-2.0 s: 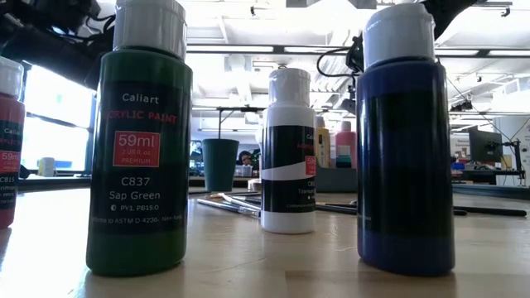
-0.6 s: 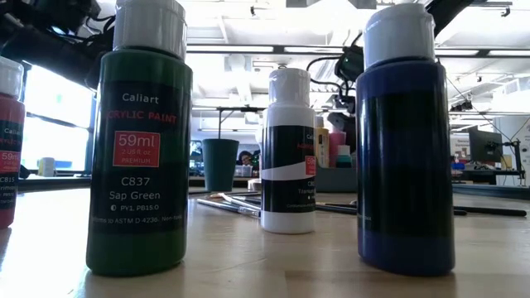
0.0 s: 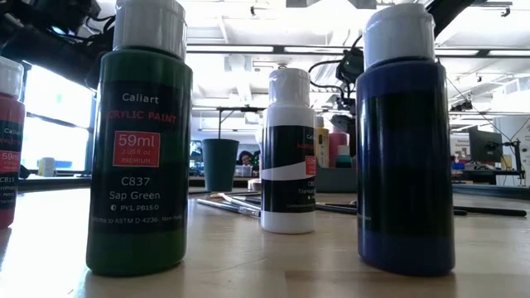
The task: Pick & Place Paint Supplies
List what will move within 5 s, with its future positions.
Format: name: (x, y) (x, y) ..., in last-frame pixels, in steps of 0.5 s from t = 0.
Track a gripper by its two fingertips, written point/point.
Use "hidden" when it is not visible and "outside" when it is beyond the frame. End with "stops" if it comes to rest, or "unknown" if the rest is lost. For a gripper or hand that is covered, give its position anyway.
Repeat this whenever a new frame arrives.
robot's left gripper: (159, 93)/(160, 90) (159, 93)/(160, 90) (159, 93)/(160, 90) (159, 93)/(160, 90) (159, 93)/(160, 90) (160, 92)/(160, 88) (156, 80)/(141, 67) (148, 81)/(126, 66) (152, 105)/(122, 96) (160, 120)/(130, 111) (171, 103)/(143, 92)
robot's right gripper: (353, 156)/(353, 156) (349, 152)/(349, 152) (350, 153)/(350, 153) (354, 132)/(354, 132) (353, 85)/(353, 85) (333, 70)/(333, 71) (341, 71)/(341, 71) (342, 76)/(342, 76) stops

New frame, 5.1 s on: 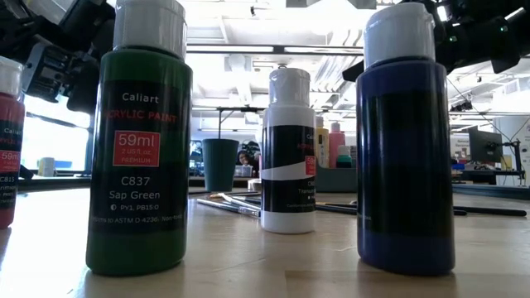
robot's left gripper: (171, 103)/(143, 92) (173, 99)/(146, 87) (175, 96)/(148, 82) (174, 92)/(147, 77) (184, 94)/(156, 81) (187, 105)/(160, 93) (187, 107)/(159, 94) (187, 107)/(160, 94) (187, 107)/(161, 94) (186, 107)/(160, 93) (183, 106)/(168, 96)

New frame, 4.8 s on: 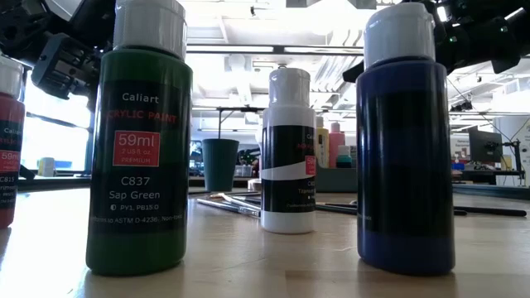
turquoise paint bottle: hidden hidden (199, 145) (229, 124) hidden (317, 152) (316, 160) (315, 163) (312, 166) stops
robot's left gripper: (183, 105)/(165, 96) (183, 106)/(168, 96) (198, 94)/(184, 83) (244, 72)/(240, 68) (289, 91)/(289, 85) (319, 109)/(321, 105) (320, 124)/(322, 120) (319, 126)/(321, 122) (314, 132)/(317, 129) (312, 135)/(318, 130) (304, 119)/(310, 112)
robot's right gripper: (343, 78)/(343, 78) (343, 78)/(343, 78) (343, 78)/(343, 78) (343, 77)/(343, 78) (343, 75)/(343, 75) (351, 78)/(351, 78) (357, 67)/(357, 67) stops

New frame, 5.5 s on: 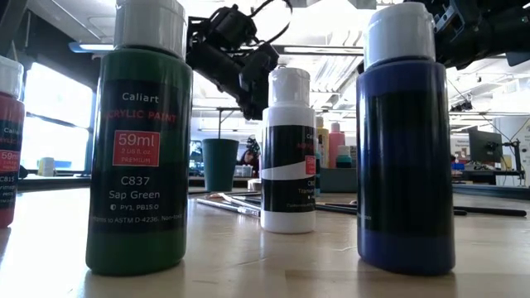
robot's left gripper: (292, 107)/(296, 96) (238, 80)/(239, 73) (186, 49)/(180, 38) (164, 50)/(154, 37) (163, 53)/(154, 40) (162, 57)/(153, 44) (162, 57)/(153, 45) stops
robot's right gripper: (358, 71)/(358, 71) (353, 77)/(353, 77) (337, 92)/(337, 92) (313, 107)/(313, 107) (323, 121)/(323, 121) (319, 122)/(326, 125) (319, 131)/(332, 135) (304, 151)/(318, 154) (300, 147)/(313, 150) (300, 147)/(311, 150) (302, 148)/(309, 150)

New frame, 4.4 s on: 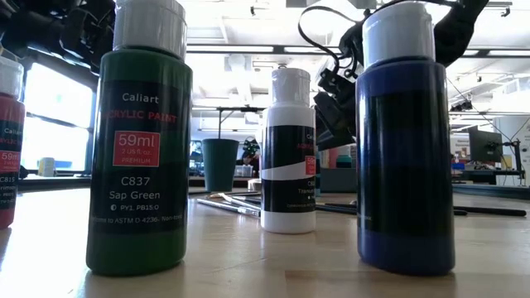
turquoise paint bottle: (311, 166) (311, 166) (312, 166) (319, 151) (330, 132) hidden hidden hidden hidden hidden hidden
robot's right gripper: (300, 147)/(311, 150) (302, 148)/(309, 150) (302, 148)/(308, 149) (306, 130)/(311, 133) (340, 95)/(345, 98) (359, 90)/(366, 91) (358, 105)/(365, 107) (352, 127)/(360, 128) (354, 143)/(362, 143) (355, 143)/(363, 144) (358, 147)/(367, 148)

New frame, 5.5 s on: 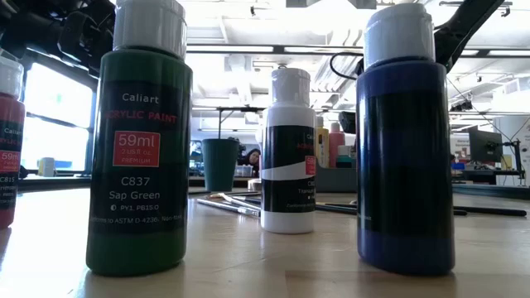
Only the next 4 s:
robot's right gripper: (357, 152)/(365, 152) (351, 161)/(364, 162) (350, 145)/(361, 146) (349, 116)/(359, 118) (335, 78)/(342, 85) (333, 57)/(334, 69) (336, 47)/(335, 61) (349, 24)/(343, 43) (338, 73)/(337, 84)

